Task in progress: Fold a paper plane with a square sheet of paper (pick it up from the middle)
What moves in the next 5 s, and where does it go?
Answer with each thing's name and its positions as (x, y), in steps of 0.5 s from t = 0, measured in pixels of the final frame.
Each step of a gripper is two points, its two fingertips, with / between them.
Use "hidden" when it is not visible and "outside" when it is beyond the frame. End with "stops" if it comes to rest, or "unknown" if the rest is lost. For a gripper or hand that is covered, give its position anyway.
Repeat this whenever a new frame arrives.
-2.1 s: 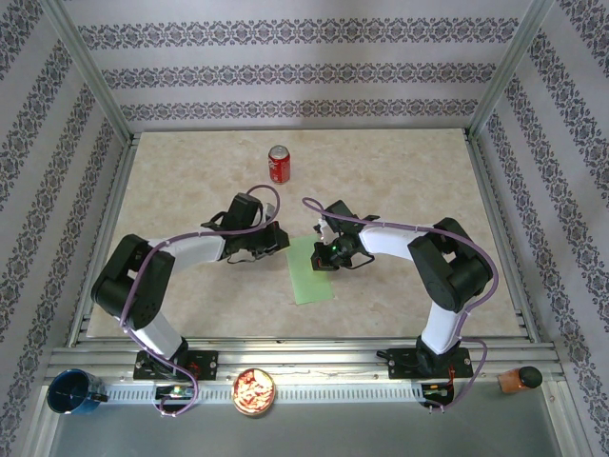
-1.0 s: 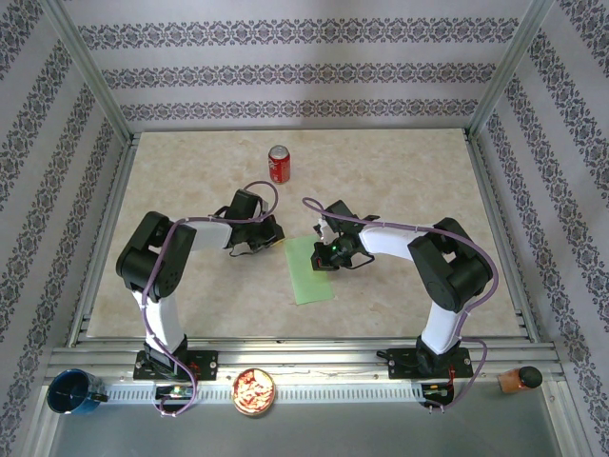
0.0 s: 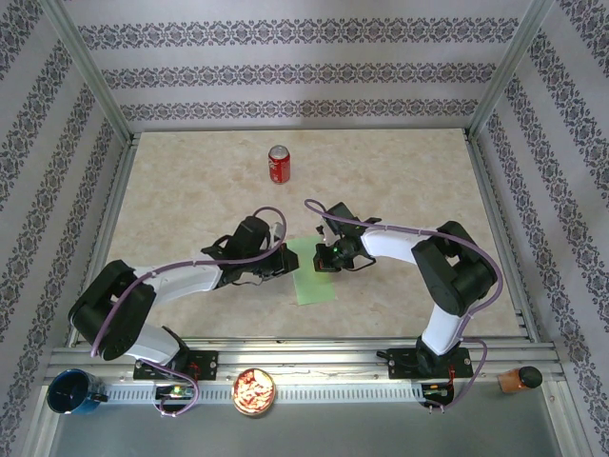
robot's left gripper: (299, 265)/(300, 264) (304, 289)/(305, 289) (299, 298)/(300, 298) (308, 297)/(309, 296) (301, 303)/(302, 303) (301, 244)/(304, 243) (305, 245)/(306, 244) (302, 255)/(303, 254) stops
robot's right gripper: (317, 269)/(318, 269) (319, 270)/(319, 270) (319, 270)/(319, 270) (320, 270)/(321, 270) (321, 271)/(321, 271) (328, 250)/(332, 250) (340, 273)/(348, 276) (331, 283)/(340, 288) (326, 289)/(336, 294) stops

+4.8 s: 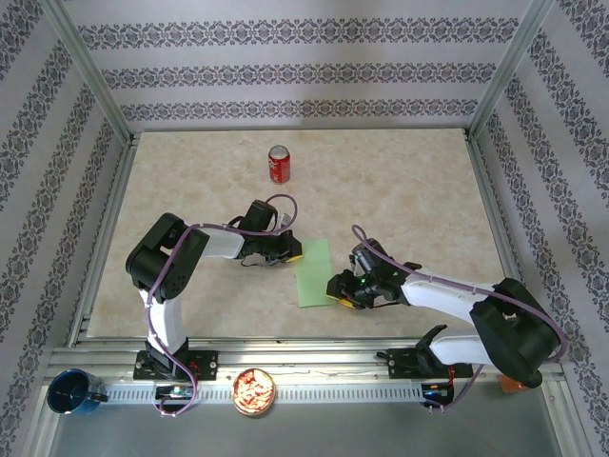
robot's left gripper: (302, 254)/(303, 254) (302, 254)/(303, 254) (302, 254)/(303, 254) (302, 254)/(303, 254) (303, 255)/(304, 254) (305, 248)/(309, 246) (296, 230)/(303, 229) (298, 254)/(306, 258) (313, 290)/(323, 307) (319, 287)/(329, 305) (319, 282)/(327, 293)
robot's right gripper: (327, 294)/(338, 300) (324, 292)/(335, 298) (325, 294)/(335, 300) (322, 291)/(333, 297) (317, 272)/(327, 280) (318, 265)/(325, 270) (323, 266)/(324, 267) (321, 260)/(325, 263) stops

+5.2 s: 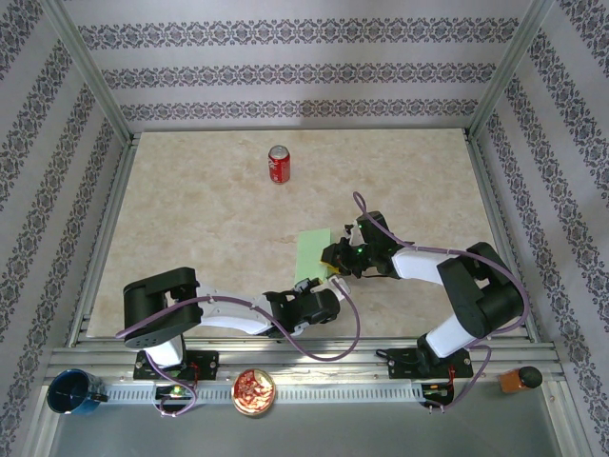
robot's left gripper: (320, 284)/(323, 289) (321, 285)/(322, 286) (320, 282)/(320, 282) (317, 282)/(317, 282) (317, 281)/(317, 281) (316, 280)/(316, 280) (313, 276)/(313, 276) (314, 273)/(314, 273) (313, 272)/(313, 272) (309, 270)/(309, 270) (307, 267)/(308, 267)
robot's right gripper: (319, 260)/(323, 264) (322, 258)/(327, 263) (343, 256)/(352, 261) (342, 281)/(342, 281) (327, 290)/(328, 290) (325, 294)/(325, 294) (333, 293)/(333, 293) (329, 287)/(330, 287) stops

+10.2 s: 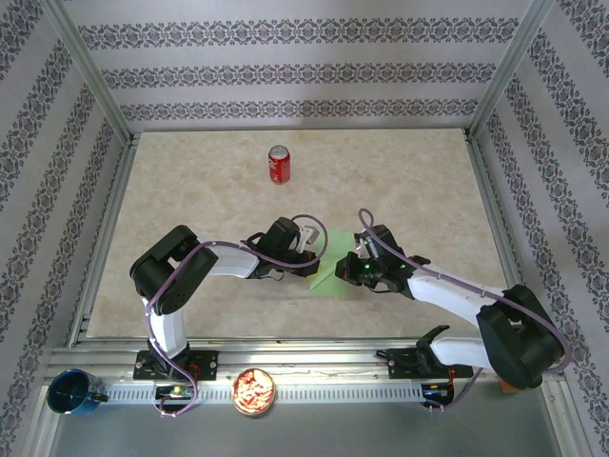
robot's right gripper: (335, 272)/(335, 272) (328, 266)/(328, 267) (325, 269)/(326, 269) (331, 266)/(331, 266) (338, 265)/(339, 266) (348, 258)/(348, 259) (351, 258)/(351, 259) (344, 262)/(345, 263) (340, 255)/(341, 256) (338, 264)/(338, 265) (337, 264)/(338, 264)

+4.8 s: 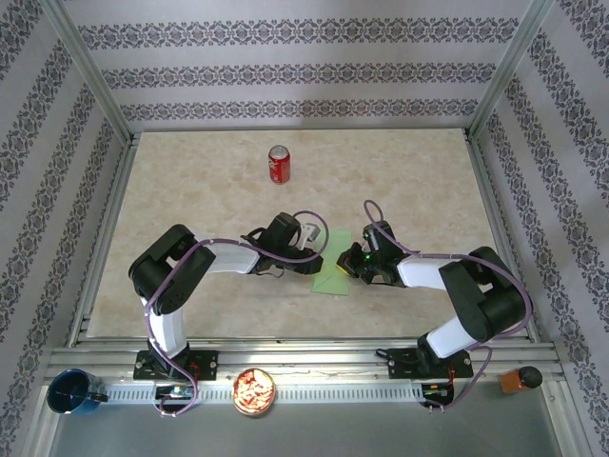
robot's left gripper: (316, 263)/(321, 265) (322, 257)/(324, 258) (334, 277)/(334, 277) (335, 281)/(335, 281) (331, 283)/(331, 283) (327, 283)/(327, 283) (319, 284)/(320, 284) (312, 288)/(313, 288) (304, 290)/(304, 290) (329, 273)/(329, 273) (322, 278)/(322, 278)

